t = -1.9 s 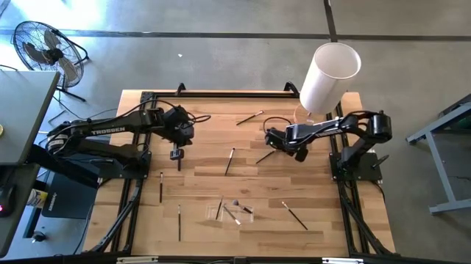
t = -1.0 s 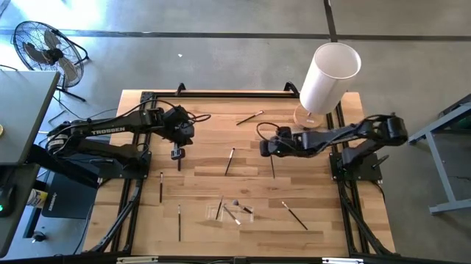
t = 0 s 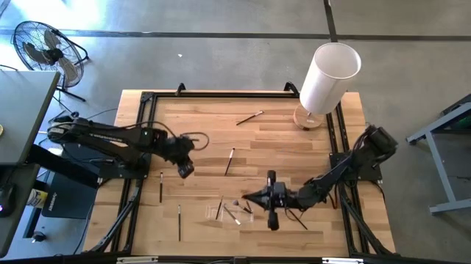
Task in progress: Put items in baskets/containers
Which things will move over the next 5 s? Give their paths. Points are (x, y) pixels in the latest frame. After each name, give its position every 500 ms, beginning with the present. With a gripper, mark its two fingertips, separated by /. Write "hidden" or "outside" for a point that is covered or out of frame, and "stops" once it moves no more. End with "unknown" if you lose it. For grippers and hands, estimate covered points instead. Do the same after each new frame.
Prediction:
black makeup brush with dark bristles: (247, 203) (241, 207) stops
robot's left gripper: (192, 162)/(192, 162) (189, 174)/(189, 174) (189, 176)/(189, 176) (193, 163)/(194, 164) (197, 160)/(201, 163) (185, 191)/(191, 191) (177, 199)/(184, 199) (178, 204)/(184, 204) (181, 204)/(181, 204) (191, 199)/(191, 199) (201, 189)/(201, 189)
robot's right gripper: (246, 199)/(246, 199) (246, 206)/(246, 203) (254, 187)/(255, 184) (279, 162)/(279, 162) (285, 161)/(286, 161) (286, 169)/(286, 169) stops

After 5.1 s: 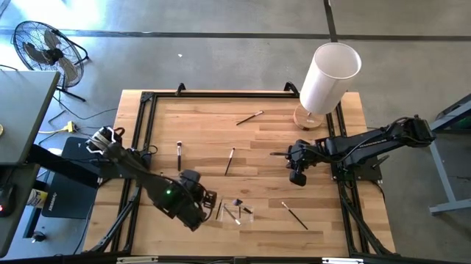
slim black brush with silver ferrule: (230, 161) (230, 161) (230, 161) (230, 161) (230, 161) (230, 161) (230, 161) (230, 161) (230, 161) (238, 161) (240, 163)
robot's left gripper: (204, 188)/(204, 188) (228, 184)/(228, 184) (248, 194)/(248, 194) (248, 199)/(249, 201) (242, 192)/(247, 198) (220, 181)/(221, 181) (204, 170)/(204, 170) (198, 162)/(198, 162) (194, 165)/(194, 165) stops
robot's right gripper: (287, 167)/(287, 167) (287, 168)/(287, 168) (286, 168)/(286, 168) (286, 169)/(286, 168) (286, 169)/(286, 168) (272, 166)/(272, 166) (249, 155)/(249, 155) (234, 146)/(236, 145) (234, 149)/(239, 148) (237, 150)/(237, 150) (230, 146)/(230, 146)

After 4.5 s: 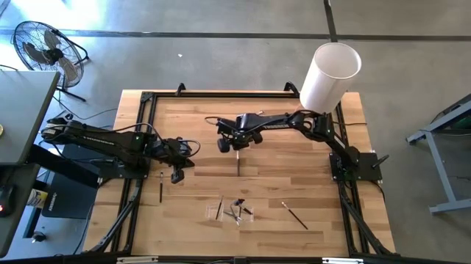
slim black brush with silver ferrule: (238, 161) (240, 163) (242, 165) (221, 191) (215, 208) (215, 206) (212, 211) stops
robot's left gripper: (194, 165)/(194, 165) (194, 165)/(194, 165) (195, 167)/(195, 167) (194, 171)/(194, 171) (195, 176)/(195, 176) (197, 174)/(197, 174) (198, 168)/(198, 168) (190, 144)/(196, 148) (174, 142)/(181, 142) (177, 144)/(184, 144) (181, 146)/(182, 146)
robot's right gripper: (237, 150)/(237, 150) (230, 146)/(230, 146) (233, 150)/(233, 150) (217, 181)/(217, 181) (212, 202)/(212, 202) (211, 198)/(211, 197) (218, 175)/(219, 169) (274, 138)/(276, 137) (283, 149)/(283, 149) (286, 151)/(286, 150) (287, 152)/(287, 152)

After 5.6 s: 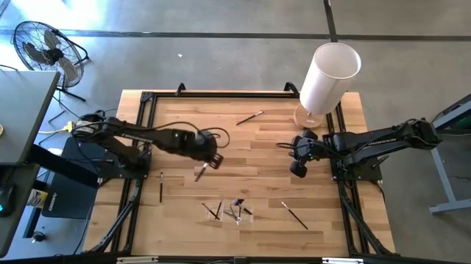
thick makeup brush with pale tip: (204, 168) (218, 181) (214, 201) (216, 204) (216, 205) (220, 207) stops
robot's left gripper: (213, 154)/(213, 154) (225, 173)/(225, 173) (216, 194)/(216, 194) (217, 198)/(217, 198) (219, 201)/(219, 201) (224, 202)/(224, 202) (226, 199)/(227, 202) (224, 194)/(226, 201) (227, 166)/(230, 171) (214, 157)/(215, 158) (196, 166)/(196, 166)
robot's right gripper: (289, 155)/(289, 155) (289, 156)/(289, 156) (283, 155)/(283, 155) (282, 156)/(282, 156) (282, 155)/(282, 155) (282, 155)/(282, 155) (282, 155)/(282, 155) (282, 154)/(282, 154) (282, 150)/(282, 150) (282, 152)/(282, 152) (278, 169)/(278, 169)

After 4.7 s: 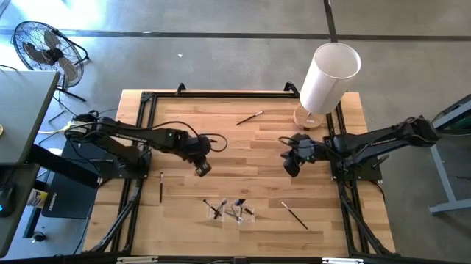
long black brush with small tip: (294, 216) (294, 216) (294, 216) (294, 216) (291, 205) hidden hidden hidden (249, 210) stops
robot's left gripper: (206, 159)/(207, 160) (192, 169)/(192, 169) (190, 170)/(190, 170) (190, 172)/(190, 172) (190, 171)/(190, 171) (191, 171)/(191, 171) (191, 172)/(191, 172) (193, 173)/(193, 173) (194, 174)/(194, 174) (196, 167)/(198, 175) (179, 154)/(187, 159)
robot's right gripper: (281, 156)/(281, 156) (280, 179)/(280, 179) (282, 199)/(283, 198) (284, 203)/(287, 201) (285, 203)/(285, 202) (278, 200)/(279, 200) (255, 193)/(255, 193) (248, 198)/(248, 198) (248, 204)/(248, 202) (249, 201)/(253, 195) (285, 179)/(288, 177)

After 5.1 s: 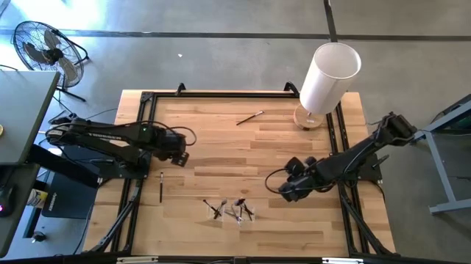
black makeup brush with brown tip: (161, 187) (161, 187) (161, 187) (161, 187) (161, 187) (161, 187) (161, 188) (161, 188) (177, 179) (210, 161) (236, 191)
robot's left gripper: (171, 155)/(180, 159) (160, 167)/(170, 168) (159, 171)/(169, 173) (161, 174)/(170, 176) (166, 175)/(175, 178) (168, 171)/(176, 176) (170, 173)/(175, 176) (172, 174)/(174, 176) (178, 174)/(178, 174) (222, 154)/(222, 154) (244, 190)/(244, 190)

